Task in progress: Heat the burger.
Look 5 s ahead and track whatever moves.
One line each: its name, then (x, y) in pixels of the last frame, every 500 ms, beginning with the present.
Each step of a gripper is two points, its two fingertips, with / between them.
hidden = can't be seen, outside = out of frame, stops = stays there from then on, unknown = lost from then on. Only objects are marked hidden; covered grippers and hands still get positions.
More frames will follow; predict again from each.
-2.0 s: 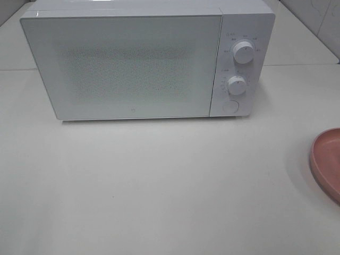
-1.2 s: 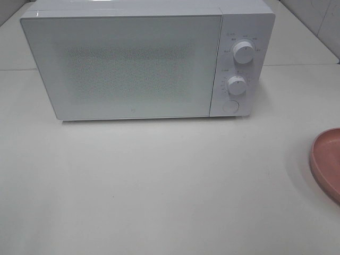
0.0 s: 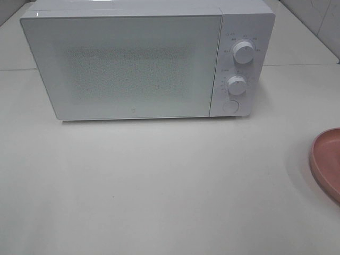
black robot gripper: outside outside (326, 41)/(329, 45) (311, 49)/(315, 54) (292, 64)/(295, 69) (272, 81)/(275, 86) (253, 99)/(254, 102) (245, 106)/(246, 109) (240, 110)/(241, 114) (235, 110)/(236, 113) (236, 110)/(237, 113)

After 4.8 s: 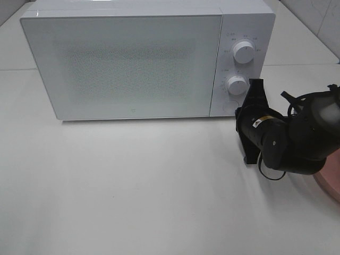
white microwave door: (127, 68) (127, 68) (127, 68) (127, 68) (127, 68) (127, 68) (127, 68) (111, 87) (95, 106) (82, 119) (79, 122)
black robot gripper: (236, 110)/(237, 114) (235, 109)/(236, 112) (234, 108)/(235, 111) (234, 108)/(235, 111) (230, 107)/(231, 110) (231, 106)/(232, 109) (229, 104)/(230, 107) (228, 104)/(229, 107) (227, 104)/(228, 107) (227, 104)/(228, 107) (233, 104)/(235, 107)

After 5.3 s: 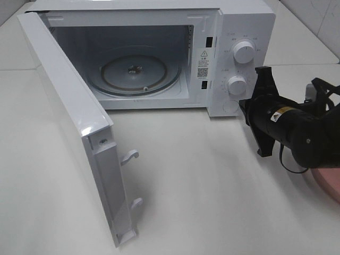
black robot gripper: (240, 102)/(241, 105) (240, 99)/(241, 103) (240, 101)/(242, 107) (269, 113)/(272, 127) (312, 110)/(320, 137) (321, 116)/(318, 146) (324, 139)/(305, 167) (328, 157)/(308, 179) (330, 165)/(315, 183) (330, 169)/(321, 183) (334, 166)/(328, 179)

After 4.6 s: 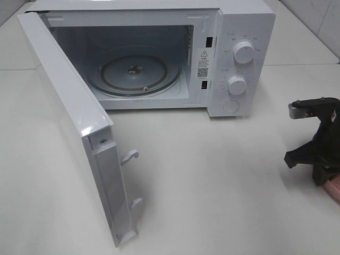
pink plate: (336, 167) hidden hidden hidden hidden hidden hidden hidden (337, 138) (338, 138) (338, 152)
black robot gripper: (330, 170)/(322, 183) (335, 166)/(329, 179) (339, 162)/(335, 175) (339, 154)/(338, 166) (339, 154)/(339, 165) (339, 157)/(339, 166) (339, 158)/(338, 167) (338, 157)/(336, 165) (336, 151)/(335, 159) (337, 152)/(336, 160) (336, 166)/(335, 175)

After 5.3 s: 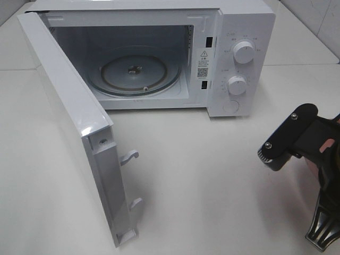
pink plate: (337, 155) (327, 146) (303, 140) (267, 134) (232, 129) (197, 124) (181, 122) (169, 120) (156, 118) (145, 110) (133, 100)
burger: hidden hidden (313, 114) (271, 109) (232, 103) (193, 97) (175, 96) (163, 96) (151, 96) (138, 89) (125, 80)
black robot gripper: (334, 171)/(333, 180) (322, 162)/(321, 171) (305, 153)/(304, 161) (283, 144)/(282, 153) (257, 139)/(256, 148) (231, 134)/(230, 142) (216, 130)/(215, 138) (203, 126)/(202, 135) (191, 123)/(190, 131) (178, 113)/(177, 121) (165, 103)/(164, 109)

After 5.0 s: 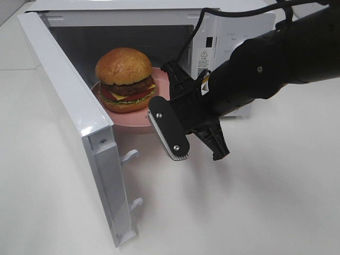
pink plate: (133, 100) (126, 90) (121, 84) (129, 77) (135, 72) stops
burger: (125, 80) (118, 70) (116, 65) (125, 58) (132, 53) stops
black robot gripper: (165, 103)/(164, 109) (154, 91)/(154, 98) (147, 85)/(146, 91) (153, 78)/(152, 84) (157, 73)/(156, 79) (154, 71)/(153, 77) (152, 70)/(152, 77) (152, 67)/(152, 79) (152, 62)/(153, 82) (159, 58)/(161, 90) (172, 57)/(172, 105)

